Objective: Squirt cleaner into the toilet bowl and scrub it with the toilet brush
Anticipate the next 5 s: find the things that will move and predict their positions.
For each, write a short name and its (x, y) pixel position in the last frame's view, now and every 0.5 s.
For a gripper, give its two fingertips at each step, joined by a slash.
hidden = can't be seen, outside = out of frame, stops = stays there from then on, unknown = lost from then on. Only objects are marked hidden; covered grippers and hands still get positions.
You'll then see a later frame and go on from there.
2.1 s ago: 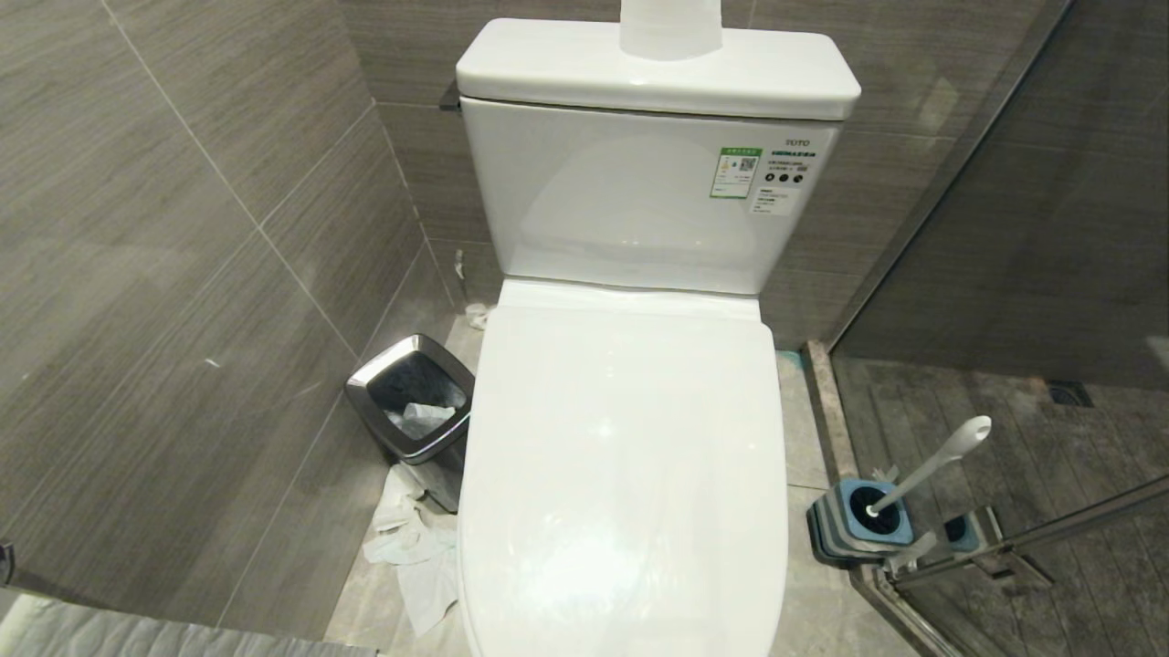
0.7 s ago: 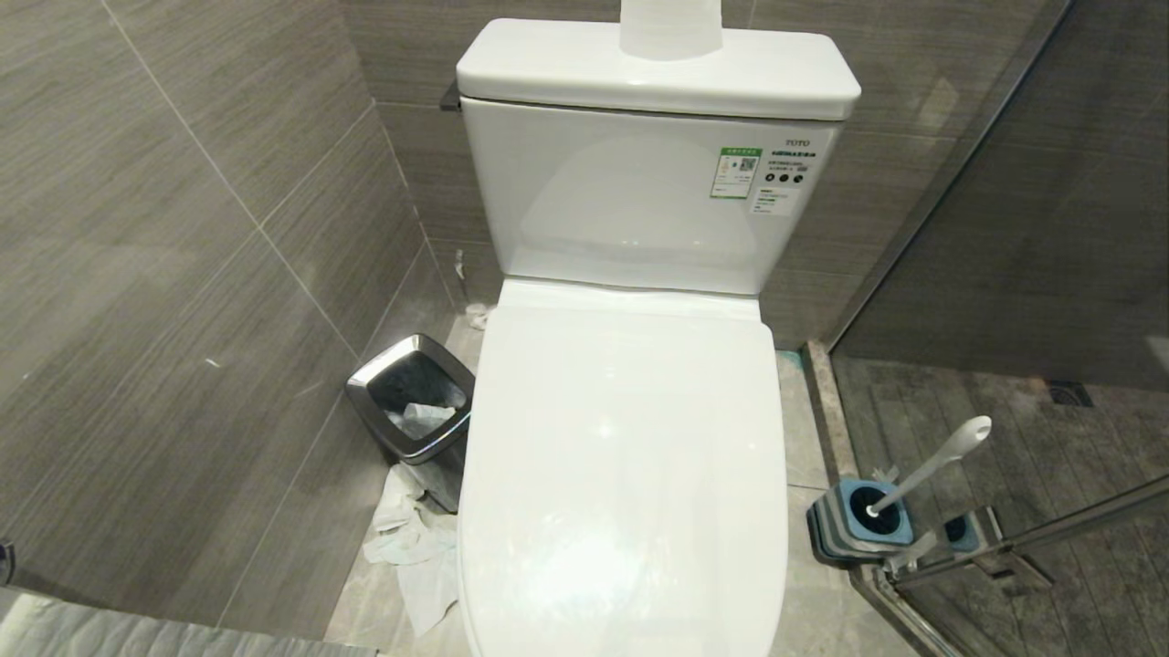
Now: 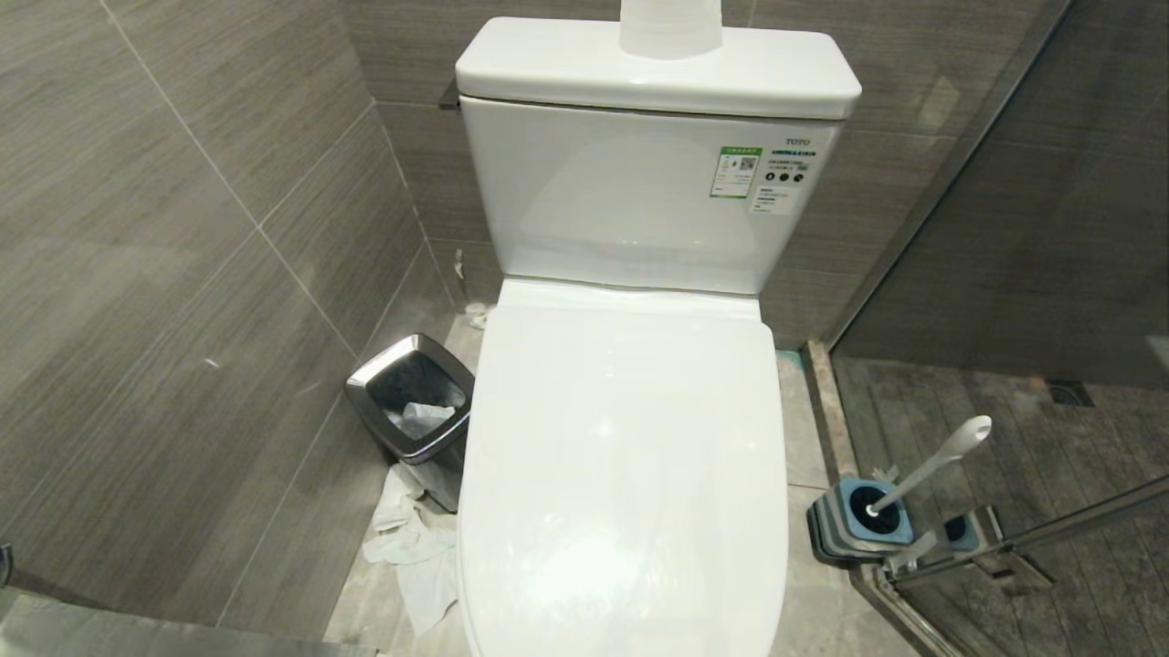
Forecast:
robot's left gripper: outside (144, 330)/(148, 331) (318, 351)/(320, 351) (404, 297)/(406, 295) (428, 332)/(429, 331) (408, 395)/(427, 375) (399, 442)/(423, 420) (419, 477)/(446, 463) (426, 502)/(456, 492) (449, 517)/(484, 515) (454, 532)/(489, 531)

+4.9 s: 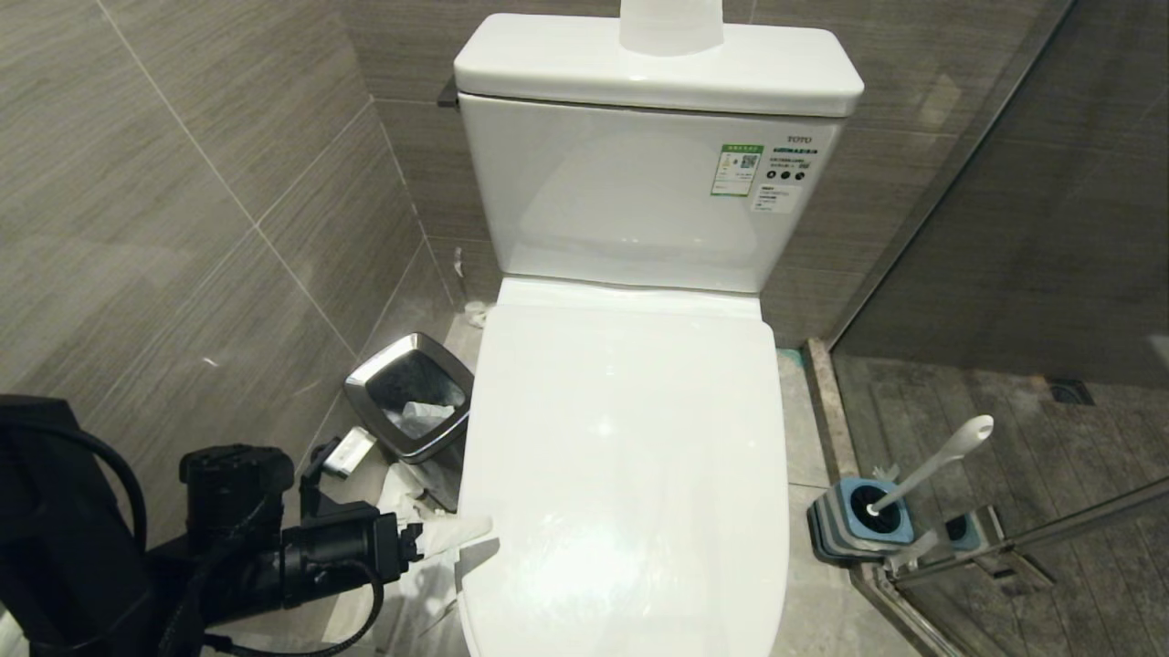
white toilet lid with seat: (623, 496) (623, 496) (628, 496) (641, 493) (649, 478) (650, 445) (650, 412) (655, 354) (660, 281) (663, 232) (663, 169)
robot's left gripper: (453, 525)/(489, 524) (458, 542)/(494, 546) (484, 590)/(525, 612) (534, 566)/(569, 561) (543, 457)/(539, 405) (527, 441)/(505, 376) (516, 419)/(473, 340) (528, 361)/(485, 257) (547, 284)/(517, 141) (552, 235)/(519, 57) (544, 129)/outside

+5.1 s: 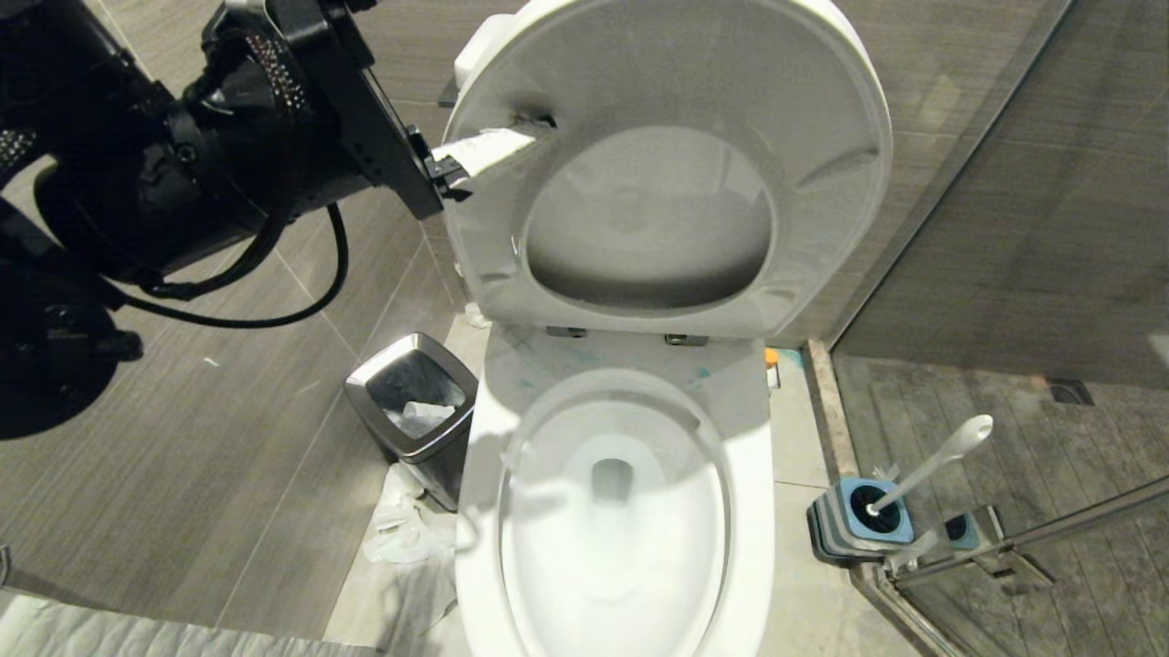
robot's left gripper: (541, 110)/outside (512, 64)/outside (515, 53)/outside (528, 65)/outside (497, 10)/outside outside outside outside outside outside outside

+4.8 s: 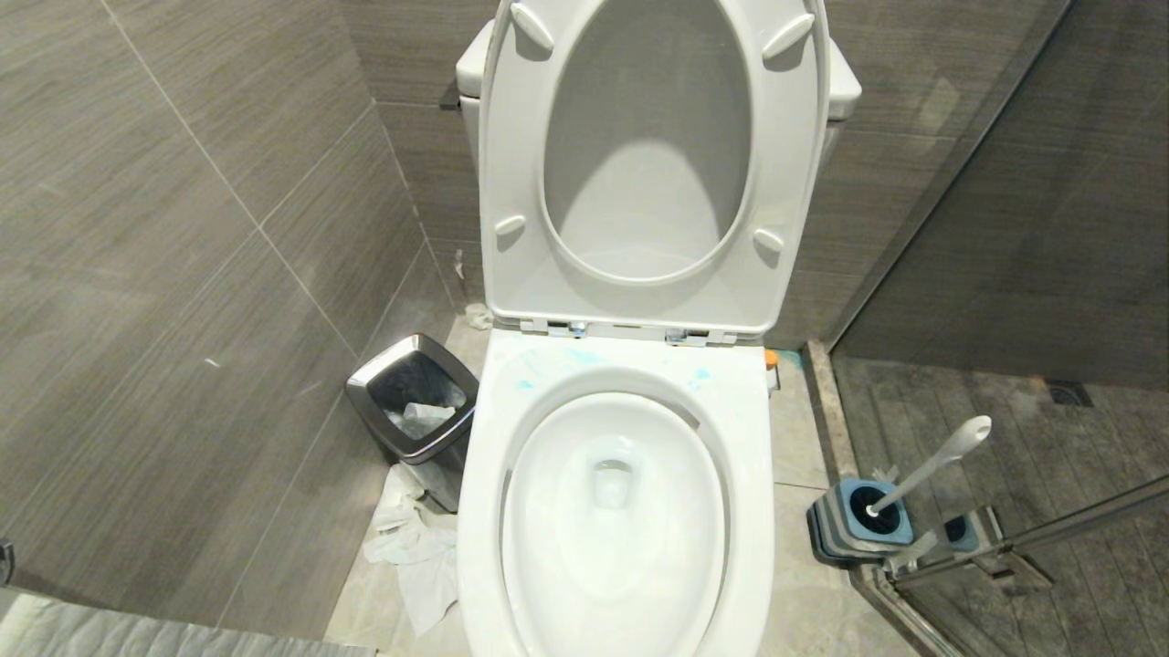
white toilet lid with seat: (648, 153) (648, 153) (648, 153) (649, 152) (652, 144) (658, 134) (671, 119) (683, 104) (699, 90) (716, 80) (716, 79)

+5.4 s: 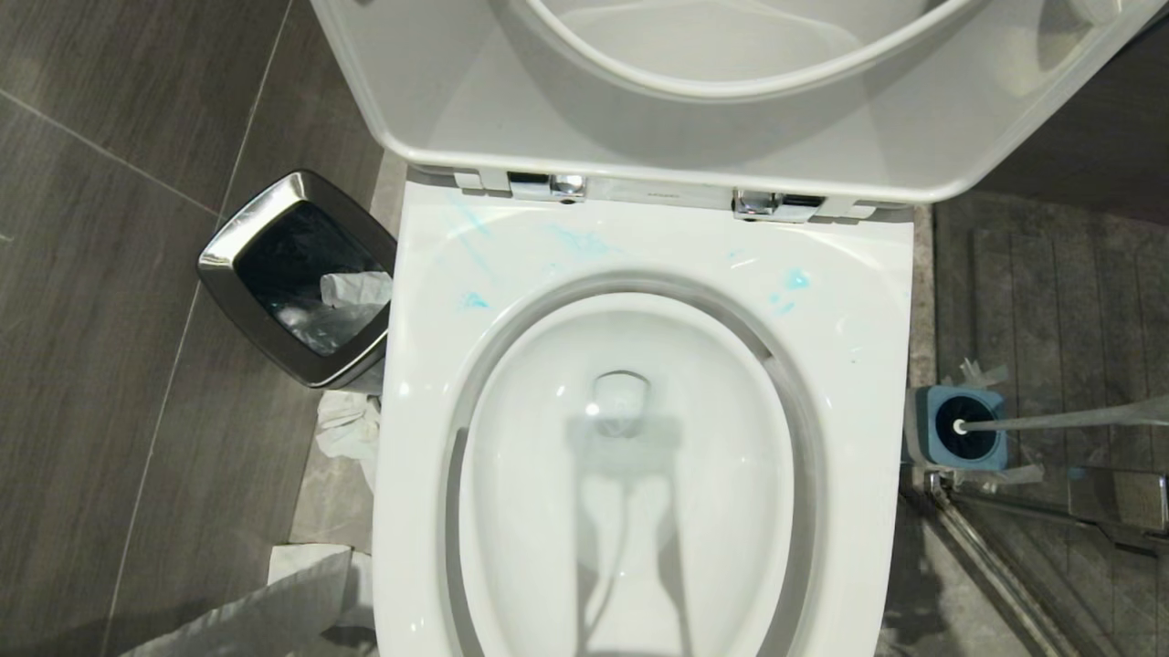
robot's right gripper: outside (1047, 461)/(1049, 461) (1000, 449)/(1002, 448) (973, 479)/(991, 477) (966, 479)/(1046, 473) (918, 461)/(1009, 471) (835, 383)/(914, 382) (811, 337)/(888, 327) (802, 312)/(877, 303) (795, 293)/(869, 284) (789, 273)/(864, 261)

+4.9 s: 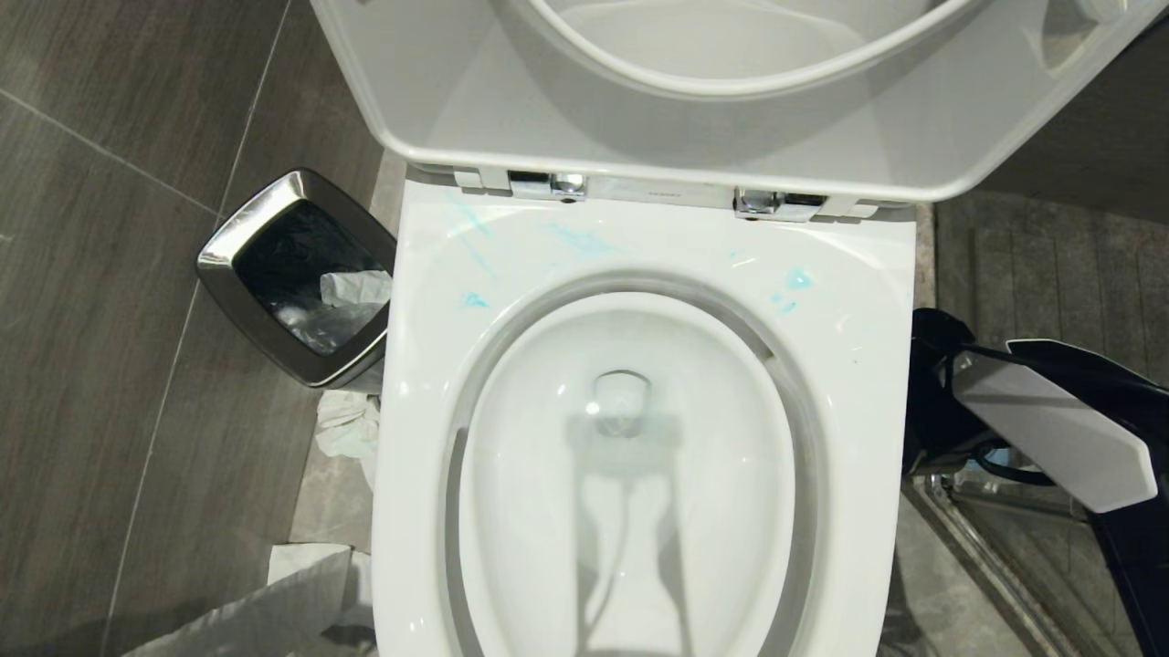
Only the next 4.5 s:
robot's right gripper: (791, 278)/(866, 268) (785, 268)/(860, 255) (782, 267)/(858, 252) (785, 256)/(862, 240) (785, 254)/(862, 239) (782, 257)/(859, 241) (786, 255)/(854, 241) (799, 252)/(837, 244) (816, 238)/(855, 230) (865, 198)/(909, 191)

